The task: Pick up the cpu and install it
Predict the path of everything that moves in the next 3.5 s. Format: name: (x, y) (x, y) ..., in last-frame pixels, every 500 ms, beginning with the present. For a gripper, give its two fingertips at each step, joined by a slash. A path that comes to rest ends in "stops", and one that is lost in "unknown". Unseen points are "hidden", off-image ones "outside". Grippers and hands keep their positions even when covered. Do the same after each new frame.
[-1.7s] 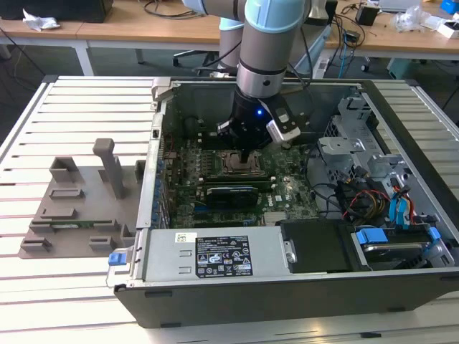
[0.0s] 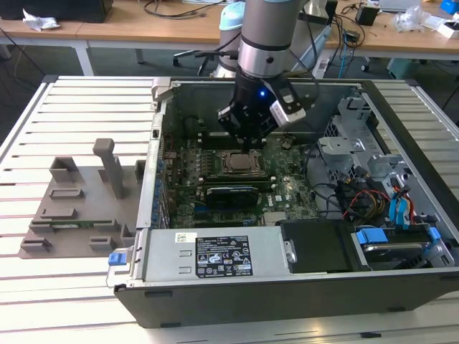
gripper: (245, 151)/(245, 151) (245, 147)/(245, 147) (246, 143)/(246, 143) (246, 140)/(246, 140) (247, 138)/(246, 138) (247, 135)/(247, 135) (247, 132)/(247, 132) (248, 128)/(248, 128)

